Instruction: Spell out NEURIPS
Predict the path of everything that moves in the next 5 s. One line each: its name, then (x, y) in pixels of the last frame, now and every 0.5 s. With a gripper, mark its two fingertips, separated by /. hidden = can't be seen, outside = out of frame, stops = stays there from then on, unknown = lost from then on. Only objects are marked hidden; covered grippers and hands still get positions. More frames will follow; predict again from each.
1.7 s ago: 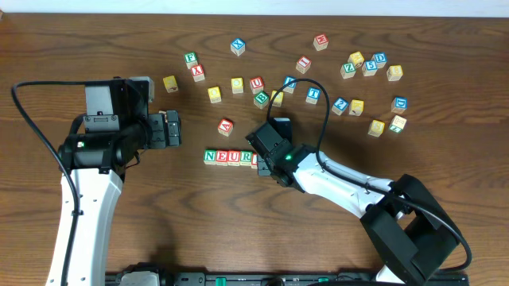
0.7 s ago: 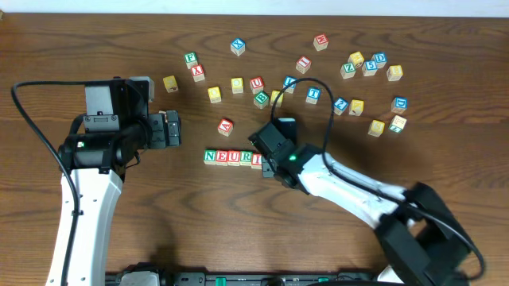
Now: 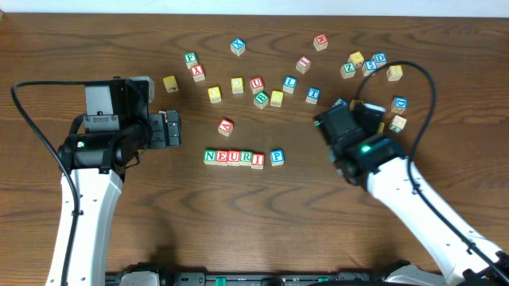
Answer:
right gripper: (342, 148)/(360, 154) (355, 147)/(371, 157) (362, 144)/(377, 156) (355, 139)/(371, 151) (359, 136)/(375, 147) (363, 131)/(380, 139) (364, 129)/(382, 136) stops

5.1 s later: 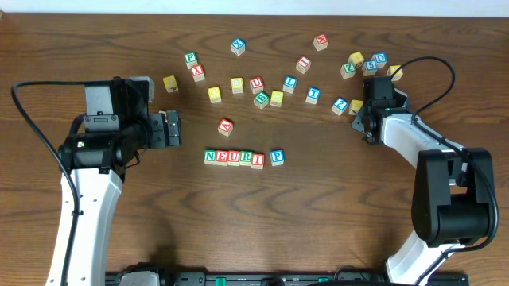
right gripper: (366, 126)/(384, 133) (366, 127)/(384, 133) (375, 121)/(393, 128) (369, 123)/(387, 130) (366, 126)/(384, 133) (365, 126)/(383, 133) (366, 127)/(381, 133) (366, 127)/(380, 132) (357, 128)/(370, 132) (317, 142)/(330, 143) (294, 152)/(307, 152)

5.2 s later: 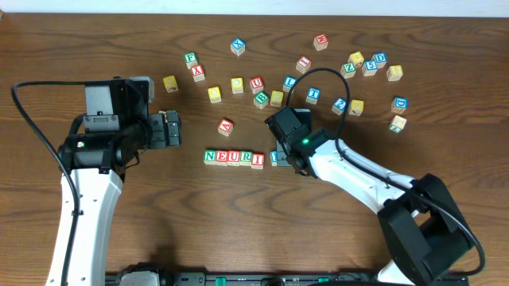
right gripper: (289, 156)/(302, 156) (289, 156)/(301, 156) (281, 159)/(294, 159) stops

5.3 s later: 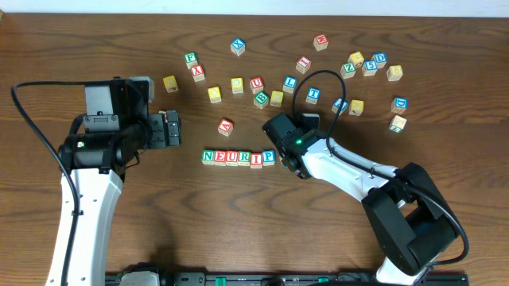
right gripper: (281, 159)/(293, 159) (281, 160)/(293, 160) (278, 160)/(291, 160) (275, 160)/(288, 160) (274, 160)/(289, 160) (284, 155)/(301, 156) (282, 158)/(298, 158) (269, 167)/(283, 165) (256, 176)/(268, 172) (254, 180)/(263, 177) (254, 180)/(262, 176)

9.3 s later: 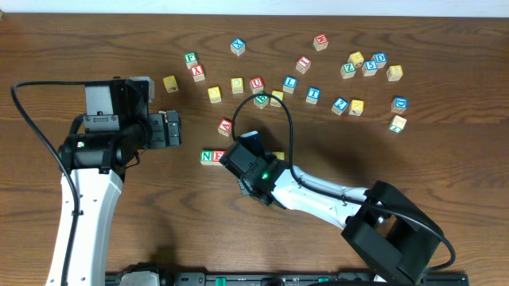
right gripper: (252, 172)/(260, 169) (252, 172)/(260, 169) (252, 172)/(260, 168) (252, 172)/(260, 168) (253, 174)/(261, 171) (264, 181)/(273, 179) (276, 188)/(285, 187) (284, 185)/(293, 185) (289, 183)/(298, 182) (294, 180)/(303, 180) (331, 180)/(340, 181)

